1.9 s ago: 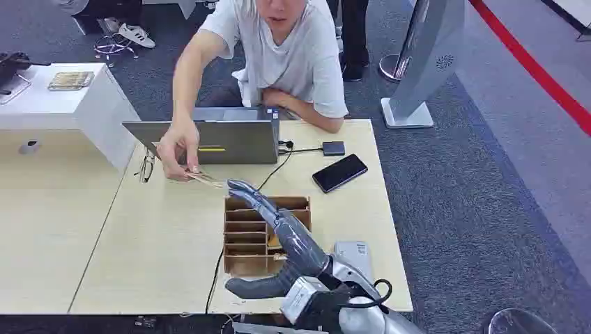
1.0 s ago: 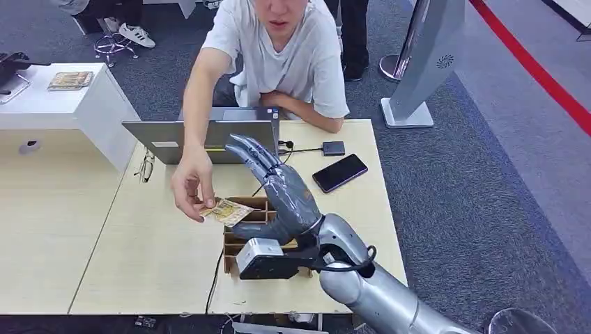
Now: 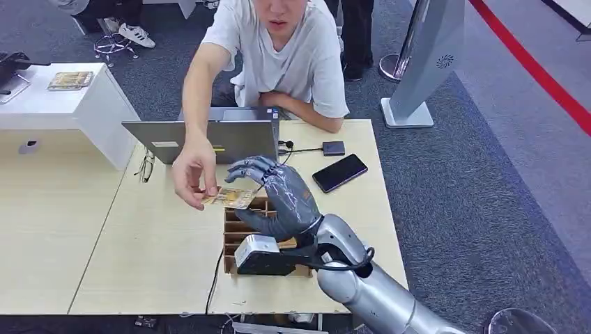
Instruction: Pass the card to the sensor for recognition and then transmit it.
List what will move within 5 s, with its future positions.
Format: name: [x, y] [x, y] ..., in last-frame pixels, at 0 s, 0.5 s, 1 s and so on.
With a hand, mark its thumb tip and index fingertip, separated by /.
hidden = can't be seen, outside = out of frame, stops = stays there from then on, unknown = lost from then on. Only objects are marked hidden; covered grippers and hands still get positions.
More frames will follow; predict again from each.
small printed card: [229, 197] [235, 195] [241, 199] [248, 226] [260, 248] [275, 267] [293, 276] [309, 278] [320, 279] [322, 277] [325, 272]
robot hand: [236, 212]/[226, 179] [243, 202]/[234, 184] [250, 198]/[242, 192] [261, 221]/[253, 214] [272, 241]/[265, 232] [284, 259]/[276, 249] [300, 270]/[295, 259] [318, 273]/[312, 262] [330, 275]/[322, 264] [332, 273]/[325, 263] [334, 269]/[328, 258]
human hand on the left: [212, 194]/[202, 209] [213, 129]/[197, 132] [211, 76]/[192, 72] [197, 74]/[191, 78] outside outside outside outside outside outside outside
human hand on the right: [261, 94]/[259, 102] [263, 93]/[261, 101] [261, 94]/[259, 101] [245, 100]/[241, 105] outside outside outside outside outside outside outside

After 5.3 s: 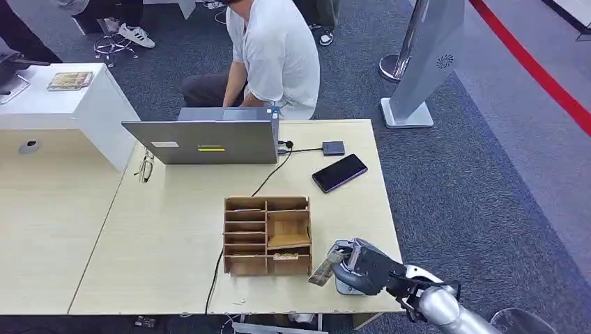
small printed card: [326, 269] [328, 263] [331, 257] [332, 252] [334, 247] [342, 241] [351, 239] [361, 243] [369, 250] [364, 255] [359, 260]
robot hand: [335, 268]/[331, 256] [338, 262]/[333, 250] [342, 255]/[336, 244] [343, 250]/[337, 238] [346, 245]/[340, 233] [354, 237]/[349, 225] [361, 234]/[357, 221] [370, 240]/[366, 225] [376, 250]/[374, 232] [370, 255]/[367, 237] [365, 259]/[361, 241]

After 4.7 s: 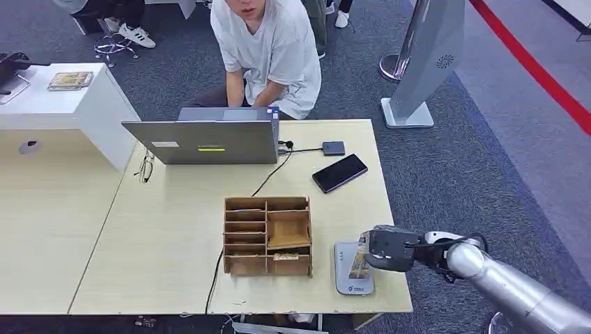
small printed card: [361, 257] [358, 262] [352, 265] [345, 260] [341, 249] [336, 244] [330, 229] [324, 210] [338, 189] [348, 183] [350, 168]
robot hand: [368, 257]/[363, 238] [364, 261]/[360, 243] [356, 263]/[353, 244] [349, 256]/[346, 238] [345, 245]/[339, 229] [339, 240]/[334, 224] [334, 227]/[329, 214] [329, 212]/[325, 202] [344, 194]/[339, 184] [358, 190]/[353, 181] [360, 176]/[357, 167]

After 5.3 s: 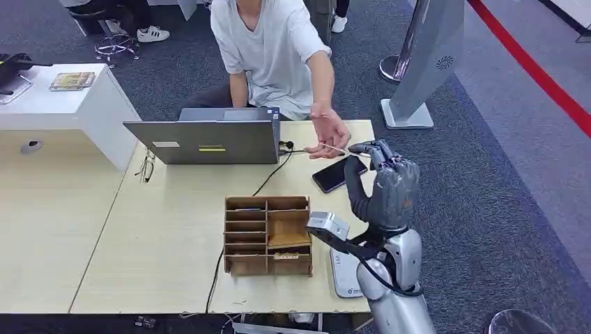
small printed card: [344, 150] [326, 130] [317, 138] [309, 153] hidden [290, 70] hidden hidden hidden [214, 88] [221, 91]
robot hand: [352, 159]/[350, 149] [337, 136]/[336, 126] [313, 144]/[329, 117] [287, 160]/[323, 111] [284, 152]/[319, 102] [280, 152]/[318, 89] [310, 224]/[287, 132] [304, 253]/[261, 183] [273, 297]/[256, 217] [251, 310]/[251, 236] [268, 296]/[255, 242]
human hand on the left: outside outside outside outside outside outside outside [223, 107]/[216, 111] [226, 100]/[217, 104] [218, 84]/[218, 91] [225, 89]/[224, 95]
human hand on the right: [311, 116]/[305, 149] [322, 132]/[296, 148] [312, 140]/[293, 149] [296, 145]/[290, 150] [315, 135]/[302, 137] [281, 65]/[280, 73] [235, 105]/[231, 111] outside outside outside outside

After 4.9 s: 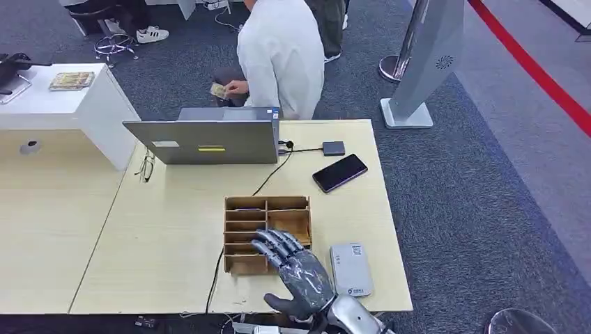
small printed card: [220, 90] [225, 96] [230, 101] hidden hidden hidden hidden hidden hidden hidden hidden
yellow picture card: hidden hidden [285, 257] [285, 257] [285, 257] [285, 257] [286, 257] [286, 256] [287, 252] [288, 237] [289, 222]
wooden organizer divider: [289, 245] [289, 245] [289, 245] [289, 245] [289, 245] [289, 245] [289, 245] [289, 245] [289, 241] [288, 228] [290, 242]
robot hand: [265, 297]/[252, 243] [280, 290]/[267, 240] [296, 283]/[281, 236] [300, 280]/[286, 236] [297, 278]/[284, 238] [294, 275]/[283, 241] [292, 268]/[285, 247] [290, 262]/[286, 251] [289, 258]/[285, 247] [288, 249]/[284, 238] [292, 241]/[289, 231]
human hand on the left: [224, 89]/[223, 94] [229, 93]/[227, 98] [233, 97]/[231, 103] [237, 101]/[234, 106] [240, 105]/[236, 109] [243, 107]/[238, 110] [246, 105]/[239, 109] [248, 104]/[240, 108] [249, 104]/[242, 109] [247, 104]/[240, 109] [243, 105]/[238, 110]

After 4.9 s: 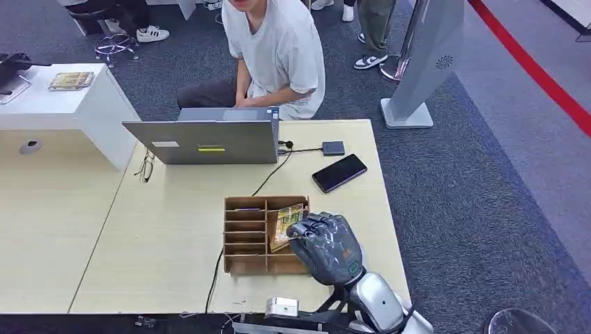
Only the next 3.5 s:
yellow picture card: [289, 223] [291, 219] [287, 218] [278, 198] [271, 176] [269, 163] [263, 161] [272, 115]
robot hand: [292, 242]/[288, 232] [295, 237]/[291, 227] [296, 243]/[293, 233] [284, 222]/[281, 212] [275, 196]/[271, 187] [271, 180]/[267, 170] [270, 192]/[262, 145] [252, 201]/[266, 139]
human hand on the right: [237, 104]/[235, 110] [246, 72]/[242, 85] [265, 56]/[259, 76] [286, 69]/[267, 103] [291, 112]/[277, 143] [281, 141]/[252, 150] [269, 149]/[250, 144] [271, 112]/[258, 113]

